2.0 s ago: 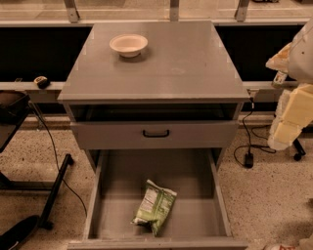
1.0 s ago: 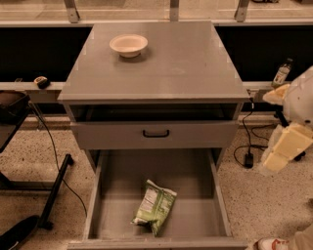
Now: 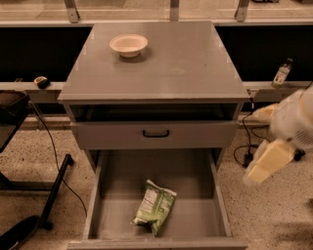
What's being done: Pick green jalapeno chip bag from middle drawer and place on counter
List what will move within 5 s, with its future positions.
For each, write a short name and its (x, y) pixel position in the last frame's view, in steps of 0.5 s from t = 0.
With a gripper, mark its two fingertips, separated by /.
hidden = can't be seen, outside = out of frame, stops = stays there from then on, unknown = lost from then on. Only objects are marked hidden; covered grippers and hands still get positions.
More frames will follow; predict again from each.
robot gripper: (252, 115)/(247, 182) (243, 147)/(230, 203) (234, 148)/(223, 202) (205, 172)/(195, 224) (198, 177)/(187, 229) (181, 181)/(175, 233) (164, 187)/(159, 238) (160, 186)/(155, 237) (159, 178)/(146, 226) (156, 177)/(141, 221) (153, 175)/(136, 217)

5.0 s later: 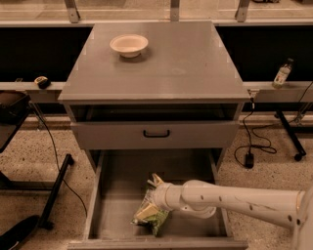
green jalapeno chip bag: (155, 207) (154, 207) (154, 207) (152, 208) (152, 208) (151, 208) (151, 206) (167, 206) (185, 196) (205, 181) (213, 169)
robot gripper: (153, 175)/(136, 217) (151, 177)/(137, 215) (148, 182)/(137, 214) (143, 191)/(139, 205) (142, 195)/(140, 201) (142, 195)/(142, 199) (144, 194)/(144, 197) (160, 196)/(159, 199) (180, 184)/(179, 188) (202, 167)/(201, 170) (211, 153)/(210, 157)

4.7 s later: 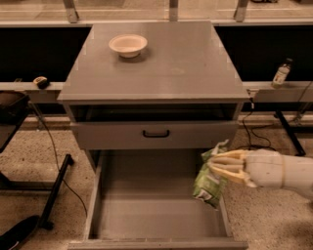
green jalapeno chip bag: (212, 175) (214, 166) (215, 156) (214, 143) (208, 119) (201, 102) (193, 89) (187, 81) (183, 80) (184, 81) (183, 78)
robot gripper: (209, 161)/(208, 165) (212, 149)/(211, 153) (214, 138)/(214, 142) (214, 122)/(214, 126) (208, 95)/(207, 100) (198, 76)/(197, 80) (189, 62)/(188, 66) (181, 55)/(180, 58) (177, 54)/(176, 57) (178, 55)/(177, 58) (177, 51)/(177, 55)

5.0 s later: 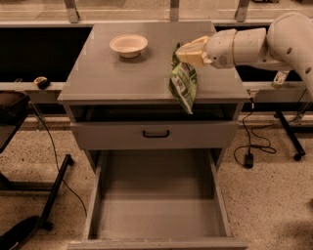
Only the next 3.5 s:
green jalapeno chip bag: (183, 78) (182, 67) (182, 57) (181, 50) (181, 50) (173, 62) (171, 66) (171, 66)
robot gripper: (177, 51)/(177, 55) (177, 40)/(177, 43) (177, 28)/(177, 32) (178, 20)/(177, 24) (177, 21)/(176, 24) (188, 7)/(174, 36) (203, 1)/(186, 42) (215, 0)/(199, 45)

